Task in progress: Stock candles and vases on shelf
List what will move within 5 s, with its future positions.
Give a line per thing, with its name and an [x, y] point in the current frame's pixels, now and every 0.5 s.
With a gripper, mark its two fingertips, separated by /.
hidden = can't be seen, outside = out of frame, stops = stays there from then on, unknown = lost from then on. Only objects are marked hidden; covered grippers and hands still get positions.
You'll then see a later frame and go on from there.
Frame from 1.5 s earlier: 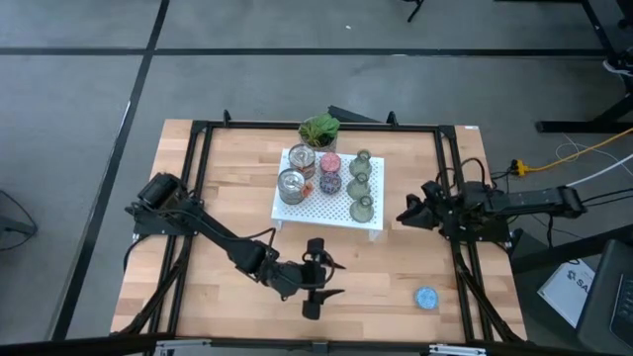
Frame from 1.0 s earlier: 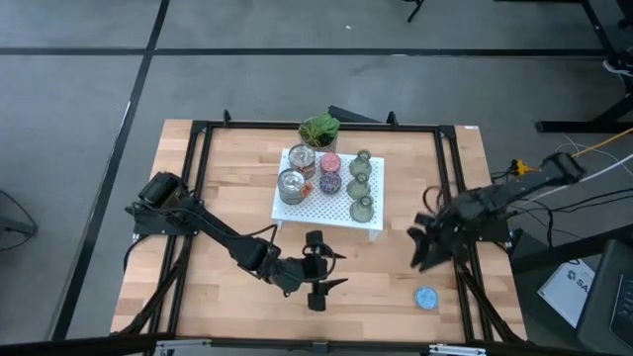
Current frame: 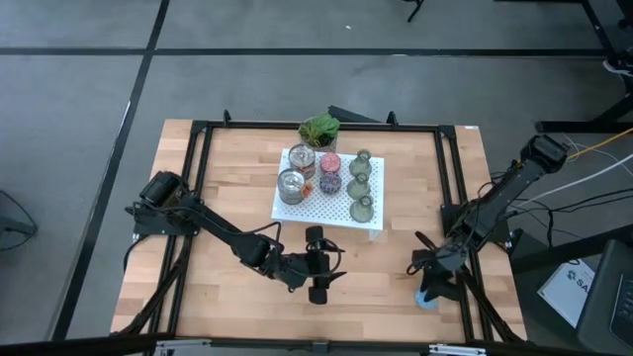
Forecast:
blue glass candle: [426, 298] [426, 298] [426, 298] [426, 298] [426, 298] [426, 298] [426, 298] hidden hidden hidden [339, 286]
robot's right gripper: [427, 301]/[423, 293] [409, 289]/[404, 278] [400, 289]/[392, 273] [393, 280]/[386, 262] [401, 294]/[388, 271] [425, 305]/[414, 282] [447, 302]/[441, 280] [434, 304]/[431, 286] [415, 291]/[415, 284] [374, 288]/[372, 282] [347, 303]/[344, 298]

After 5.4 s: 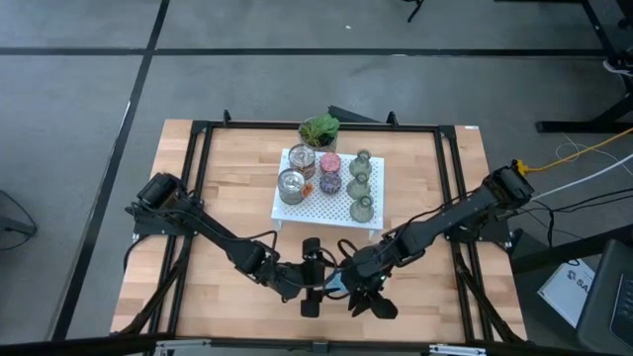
robot's left gripper: [341, 267]/[341, 287] [343, 264]/[344, 284] [345, 261]/[347, 281] [350, 239]/[356, 258] [352, 231]/[358, 249] [346, 232]/[350, 250] [343, 245]/[344, 264] [342, 254]/[342, 273] [341, 257]/[341, 277] [341, 264]/[340, 288] [340, 273]/[339, 298]
robot's right gripper: [354, 316]/[351, 311] [354, 293]/[352, 286] [394, 280]/[391, 273] [408, 277]/[404, 271] [390, 250]/[388, 243] [407, 270]/[403, 265] [407, 257]/[404, 251] [403, 249]/[400, 243] [399, 243]/[397, 237] stops

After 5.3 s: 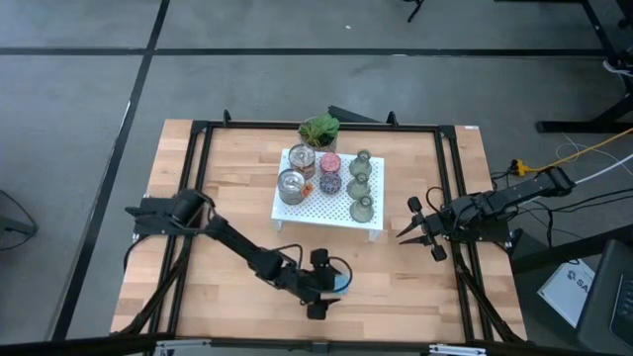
blue glass candle: [337, 284] [337, 284] [337, 283] [339, 276] [340, 270] [337, 256] [338, 235] [338, 220] [334, 211] stops
robot's left gripper: [341, 275]/[341, 299] [342, 271]/[341, 297] [340, 269]/[339, 295] [342, 269]/[344, 288] [343, 262]/[347, 282] [340, 250]/[345, 270] [338, 225]/[346, 244] [337, 210]/[346, 228] [333, 202]/[341, 222] [331, 196]/[340, 216] [331, 197]/[339, 217]

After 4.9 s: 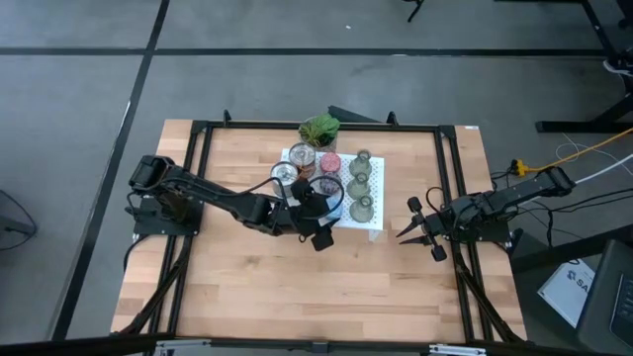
glass jar with orange handle: [285, 178] [285, 178] [285, 178] [285, 178] [285, 178] [285, 178] [285, 178] [285, 179] [290, 182] [297, 185] [299, 184]
robot's left gripper: [331, 197]/[339, 217] [330, 193]/[339, 216] [337, 188]/[346, 212] [344, 184]/[355, 210] [321, 211]/[325, 224] [278, 206]/[278, 206] [264, 191]/[264, 191] [265, 177]/[265, 177] [274, 179]/[274, 179] [284, 186]/[284, 187] [304, 232]/[304, 232]

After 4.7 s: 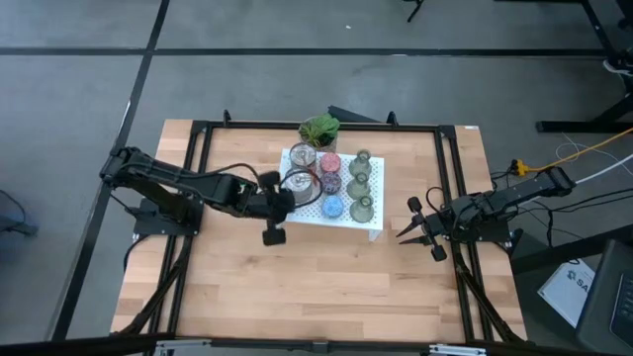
robot's left gripper: [291, 208]/[291, 208] [312, 241]/[312, 241] [314, 246]/[314, 246] [303, 245]/[303, 246] [262, 225]/[262, 226] [245, 215]/[245, 215] [244, 217]/[244, 218] [248, 220]/[248, 220] [252, 207]/[252, 208] [253, 200]/[253, 200] [253, 199]/[253, 200]

